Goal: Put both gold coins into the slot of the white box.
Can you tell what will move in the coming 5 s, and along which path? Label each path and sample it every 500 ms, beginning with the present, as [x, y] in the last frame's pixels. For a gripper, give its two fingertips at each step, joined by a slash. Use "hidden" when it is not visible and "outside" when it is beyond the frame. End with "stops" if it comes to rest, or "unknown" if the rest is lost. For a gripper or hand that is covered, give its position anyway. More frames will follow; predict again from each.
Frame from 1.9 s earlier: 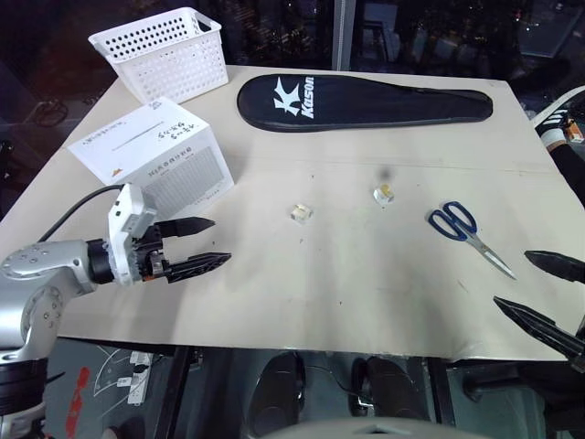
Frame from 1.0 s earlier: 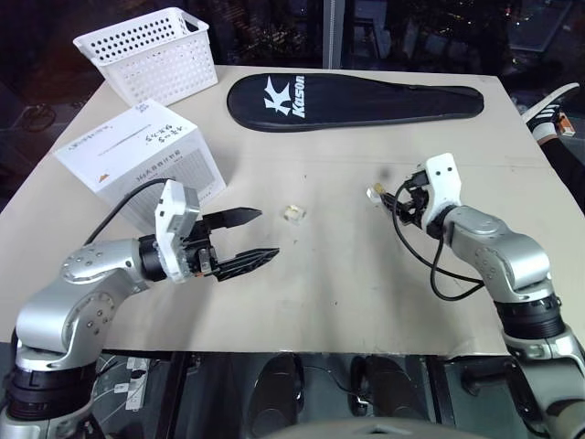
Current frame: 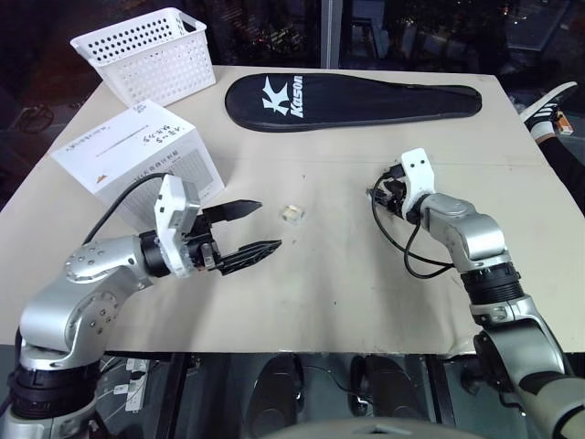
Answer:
gold coin: hidden hidden [341, 176] [337, 181] [333, 187] [335, 189] [339, 193] [294, 176] [216, 151] [138, 127] [124, 128]
left gripper: [262, 205]/[282, 241] [266, 191]/[288, 223] [295, 166]/[305, 186] [310, 173]/[316, 189] [324, 180]/[326, 192] [328, 186]/[330, 193] [332, 190]/[333, 194] [287, 172]/[288, 177] [210, 149]/[211, 152] [134, 125]/[135, 128] [121, 127]/[122, 129]
right gripper: [381, 184]/[368, 191] [377, 184]/[374, 187] [344, 171]/[338, 178] [339, 177]/[333, 185] [334, 183]/[328, 191] [335, 184]/[329, 192] [335, 190]/[326, 210] [341, 183]/[329, 221] [359, 169]/[341, 214] [377, 154]/[353, 207] [380, 154]/[355, 209]

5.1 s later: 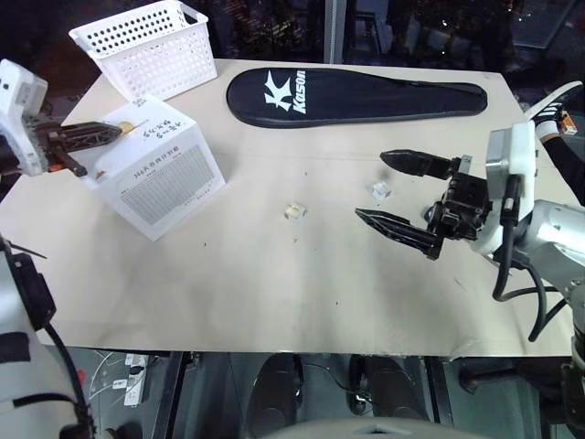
gold coin: [295, 209] [295, 209] [287, 208] [287, 208] [287, 208] [287, 205] [284, 190] [295, 192] [305, 194] stops
left gripper: [122, 128]/[122, 131] [103, 90]/[129, 108] [231, 177]/[250, 203] [215, 207]/[239, 233] [208, 210]/[235, 237] [204, 209]/[232, 237] [220, 201]/[241, 226] [292, 184]/[298, 201] [301, 186]/[302, 195] [302, 187]/[303, 196] [301, 191]/[303, 196]
right gripper: [379, 155]/[355, 210] [380, 159]/[353, 209] [324, 180]/[299, 211] [301, 189]/[282, 210] [288, 199]/[277, 214] [286, 201]/[282, 205] [283, 186]/[280, 191] [297, 185]/[292, 192] [307, 186]/[303, 194] stops

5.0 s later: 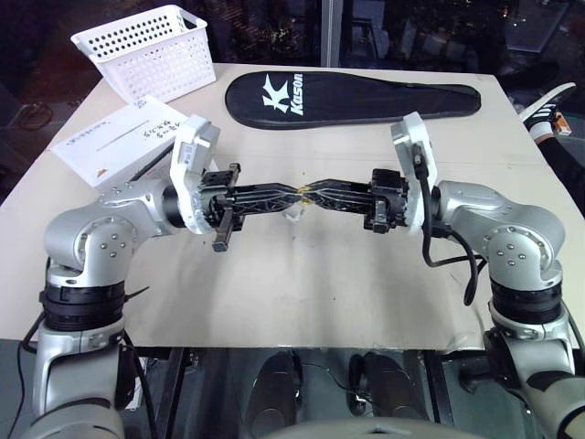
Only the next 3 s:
gold coin: [306, 195] [298, 184] [206, 148] [113, 112] [116, 134] hidden hidden
left gripper: [301, 191]/[303, 196] [291, 184]/[292, 188] [201, 148]/[202, 152] [111, 112]/[112, 115] [115, 135]/[116, 138] [102, 80]/[125, 95] [230, 154]/[259, 174]
right gripper: [307, 186]/[302, 194] [318, 186]/[309, 217] [352, 168]/[340, 208] [386, 150]/[370, 198] [384, 146]/[368, 197] [389, 151]/[373, 199] [456, 198]/[424, 235]

